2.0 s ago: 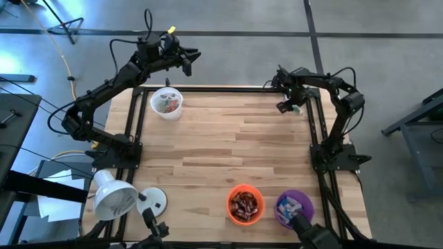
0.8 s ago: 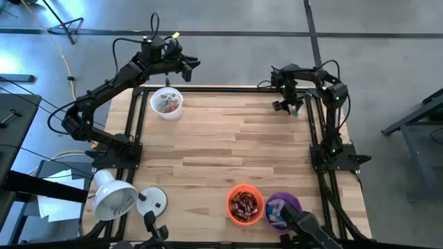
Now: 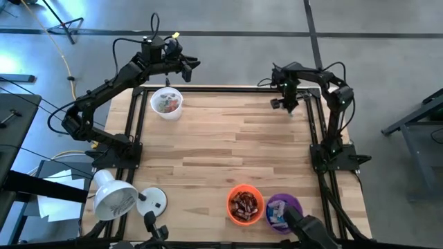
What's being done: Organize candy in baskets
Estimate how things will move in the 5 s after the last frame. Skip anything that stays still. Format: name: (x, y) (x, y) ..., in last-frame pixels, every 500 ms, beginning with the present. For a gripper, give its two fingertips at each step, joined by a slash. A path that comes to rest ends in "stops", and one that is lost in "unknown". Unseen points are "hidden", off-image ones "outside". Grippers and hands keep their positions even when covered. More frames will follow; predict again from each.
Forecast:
green and white wrapped candy: (291, 112) (282, 111) (239, 103) (209, 102) (192, 101) (182, 98) (173, 97) (171, 99) (169, 102) stops
robot's left gripper: (197, 59)/(199, 62) (197, 59)/(199, 62) (197, 66)/(199, 68) (190, 64)/(192, 67) (186, 68)/(188, 71) (184, 69)/(186, 72) (183, 67)/(185, 70) (183, 67)/(185, 70) (181, 67)/(183, 71) (173, 59)/(176, 62) (158, 59)/(162, 61)
robot's right gripper: (289, 114)/(289, 114) (281, 111)/(281, 111) (229, 102)/(229, 102) (213, 101)/(213, 101) (185, 95)/(185, 95) (178, 91)/(178, 91) (175, 92)/(175, 91) (171, 92)/(175, 90) (209, 100)/(213, 98) (244, 102)/(248, 100) (246, 102)/(250, 99)

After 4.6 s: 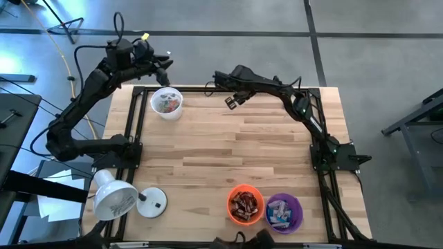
robot's left gripper: (170, 58)/(173, 61) (156, 59)/(159, 61) (147, 58)/(151, 60) (150, 50)/(154, 52) (155, 38)/(158, 40) (158, 36)/(162, 38) stops
robot's right gripper: (245, 101)/(249, 98) (245, 103)/(249, 100) (251, 88)/(255, 85) (275, 94)/(280, 92) (280, 102)/(285, 102) (286, 98)/(290, 99) (281, 98)/(285, 99) (285, 104)/(290, 104) (284, 101)/(288, 101) (280, 100)/(284, 101) (280, 103)/(285, 103)

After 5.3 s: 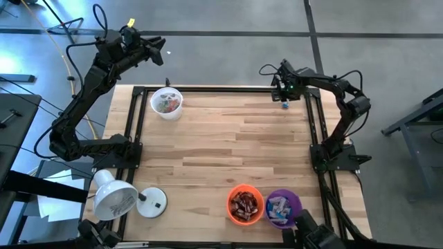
blue wrapped candy: (286, 102) (285, 102) (284, 102) (282, 101) hidden hidden hidden (279, 207) (277, 210) stops
robot's left gripper: (160, 38)/(164, 39) (160, 38)/(164, 39) (161, 39)/(164, 40) (161, 43)/(165, 44) (161, 44)/(165, 46) (161, 45)/(165, 47) (161, 43)/(165, 45) (161, 41)/(165, 44) (161, 42)/(165, 44) (178, 57)/(180, 60) (189, 93)/(190, 95)
robot's right gripper: (284, 102)/(288, 101) (280, 105)/(284, 105) (282, 107)/(283, 107) (282, 105)/(283, 105) (280, 100)/(280, 100) (278, 133)/(278, 133) (291, 183)/(291, 183) (286, 205)/(287, 205) (286, 208)/(294, 208) (279, 161)/(285, 159) (271, 145)/(275, 141)

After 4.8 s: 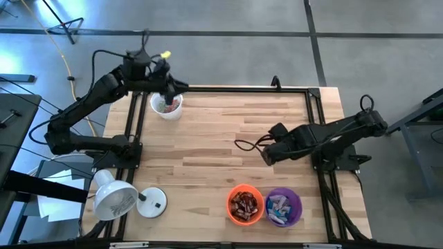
robot's left gripper: (188, 83)/(189, 85) (192, 116)/(193, 120) (185, 148)/(186, 152) (172, 156)/(173, 161) (171, 156)/(171, 161) (168, 146)/(168, 151) (168, 141)/(168, 145) (172, 141)/(172, 145) (178, 145)/(178, 149) (179, 145)/(178, 148) (179, 141)/(179, 145)
robot's right gripper: (275, 147)/(280, 144) (269, 143)/(273, 138) (279, 139)/(282, 133) (283, 142)/(286, 136) (291, 134)/(295, 129) (294, 133)/(298, 128) (300, 126)/(304, 122) (301, 123)/(305, 119) (301, 120)/(305, 117) (291, 131)/(294, 128) (286, 135)/(288, 133)

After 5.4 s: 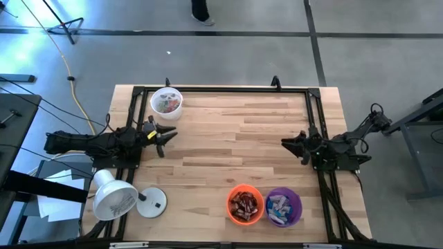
robot's right gripper: (282, 143)/(282, 140) (281, 153)/(280, 148) (279, 150)/(278, 145) (276, 141)/(276, 136) (276, 135)/(277, 131) stops

